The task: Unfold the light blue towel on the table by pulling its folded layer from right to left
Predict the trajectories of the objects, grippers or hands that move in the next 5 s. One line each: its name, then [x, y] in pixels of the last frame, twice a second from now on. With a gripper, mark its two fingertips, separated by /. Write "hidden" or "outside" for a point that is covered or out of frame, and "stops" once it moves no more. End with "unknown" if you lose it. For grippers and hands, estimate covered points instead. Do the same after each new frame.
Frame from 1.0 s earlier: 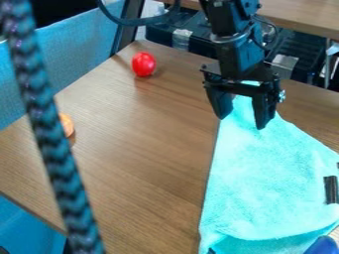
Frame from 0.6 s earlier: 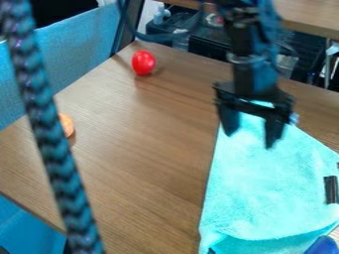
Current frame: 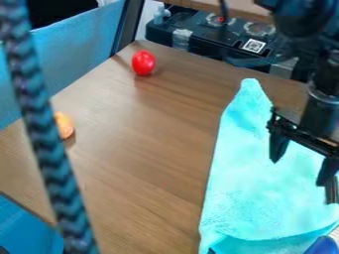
light blue towel: [266, 181] [266, 181] [266, 181] [266, 181] [266, 181] [267, 181] [269, 181] [270, 184] [268, 187] [248, 186] [228, 185]
black robot gripper: [274, 162]/[319, 185] [287, 161]/[331, 185] [297, 169]/[337, 194] [300, 174]/[337, 198] [300, 181]/[337, 205] [305, 185]/[335, 203] [313, 189]/[327, 199] [315, 187]/[325, 192] [280, 155]/[288, 159] [213, 151]/[220, 154] [147, 147]/[153, 150]

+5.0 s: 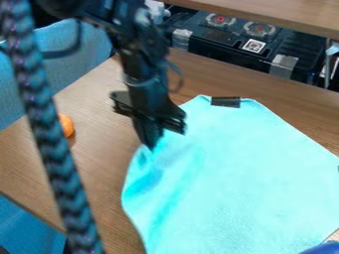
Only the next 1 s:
light blue towel: [228, 185] [210, 181] [195, 180]
black robot gripper: [147, 147]/[153, 150] [117, 138]/[122, 141] [105, 136]/[109, 139]

